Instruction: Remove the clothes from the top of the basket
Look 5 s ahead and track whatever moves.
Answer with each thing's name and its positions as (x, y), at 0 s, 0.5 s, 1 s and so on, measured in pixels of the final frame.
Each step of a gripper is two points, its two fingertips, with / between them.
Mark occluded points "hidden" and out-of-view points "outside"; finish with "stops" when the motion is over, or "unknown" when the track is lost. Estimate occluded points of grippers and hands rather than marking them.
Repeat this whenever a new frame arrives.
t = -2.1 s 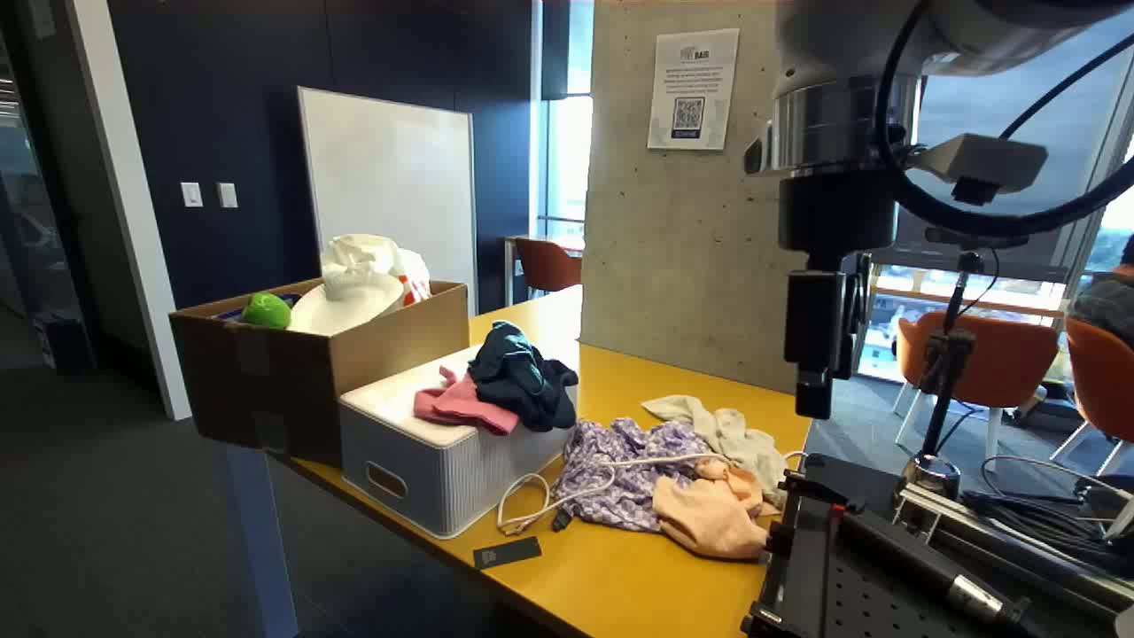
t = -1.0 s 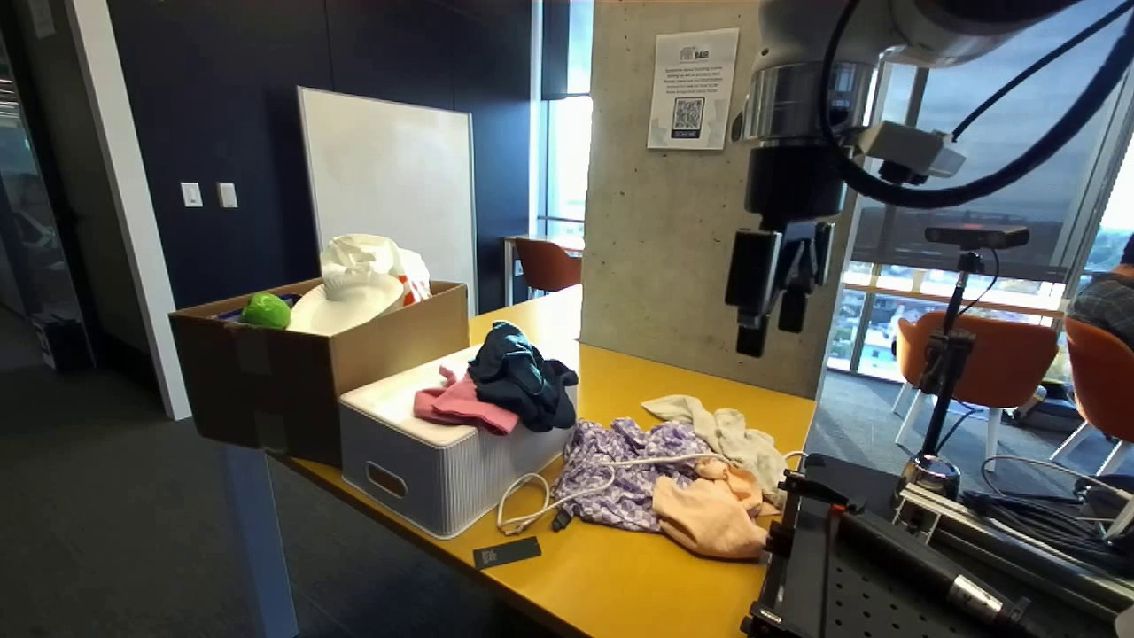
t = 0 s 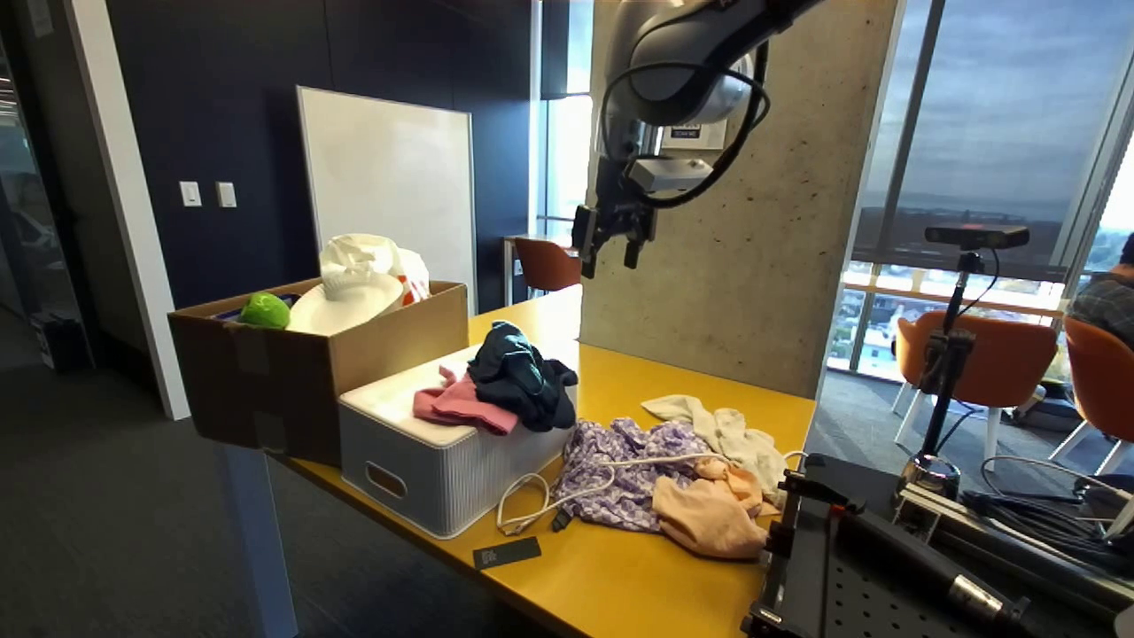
gripper: (628, 266)/(589, 276) (611, 263)/(573, 271) (584, 258)/(547, 265) (547, 298)/(513, 309) (553, 325)/(519, 338) (560, 341)/(527, 355) (565, 347)/(533, 364) (565, 343)/(534, 362) (544, 360)/(513, 382) (545, 364)/(516, 386) (558, 363)/(527, 386)

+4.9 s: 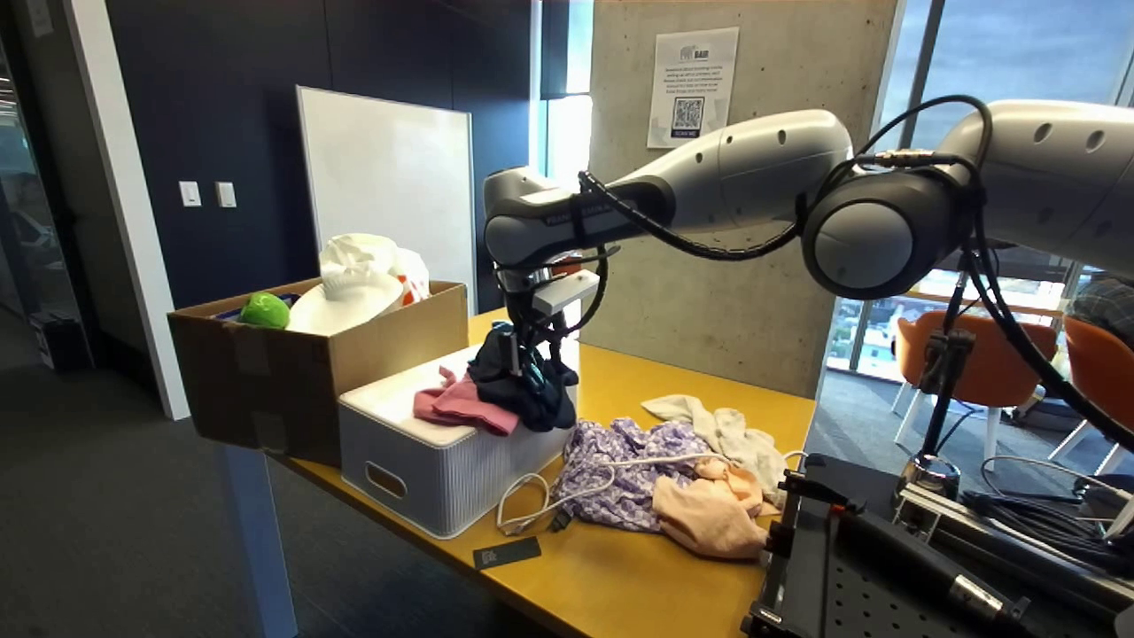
dark navy garment: (523, 378) (524, 379) (527, 377) (529, 366) (539, 346) (554, 346) (570, 355) (597, 371) (620, 414) (634, 454) (636, 468)
gripper: (556, 362)/(526, 384) (561, 365)/(530, 387) (558, 375)/(543, 386) (554, 355)/(551, 356) (564, 302)/(561, 303) (581, 273)/(577, 274) (585, 272)/(581, 273) (621, 285)/(617, 286) (638, 322)/(633, 323) (652, 381)/(648, 382) (655, 389)/(634, 392)

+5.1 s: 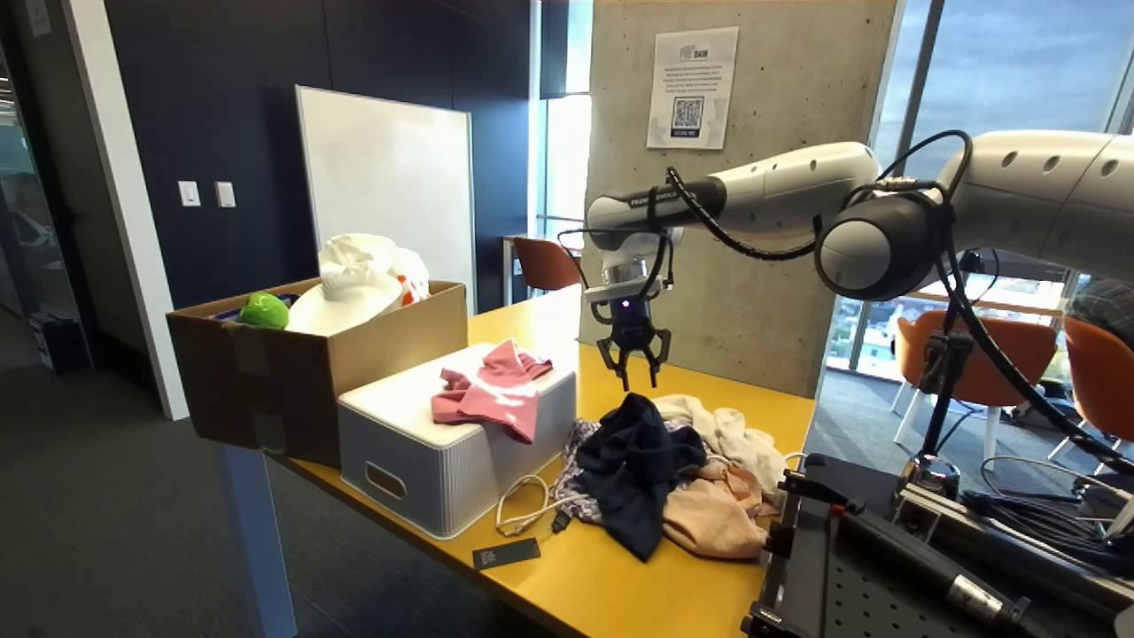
gripper: (655, 388)/(630, 391) (632, 349)/(584, 354) (599, 328)/(554, 328) (574, 356)/(530, 361) (567, 349)/(523, 356) (567, 351)/(524, 358) (560, 357)/(517, 364) (549, 375)/(505, 384) (545, 383)/(511, 390) (535, 383)/(525, 385) (535, 374)/(529, 375)

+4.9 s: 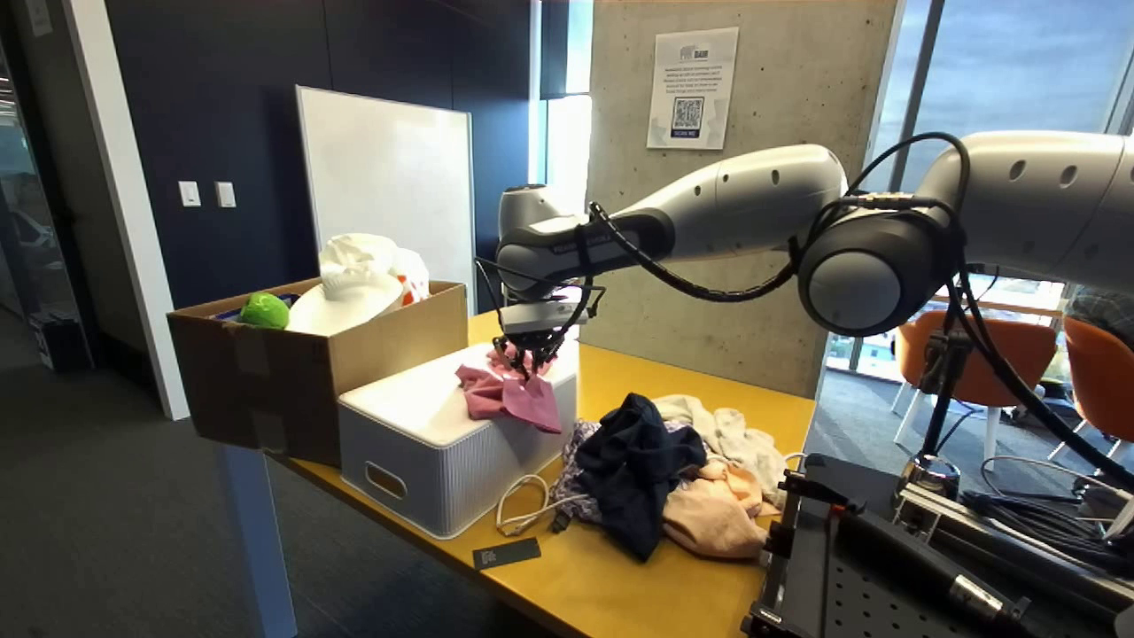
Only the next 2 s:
pink garment: (510, 388) (532, 377) (553, 367) (577, 404) (602, 441)
gripper: (534, 378)/(528, 379) (547, 332)/(540, 333) (561, 327)/(555, 327) (587, 344)/(580, 345) (653, 379)/(644, 383)

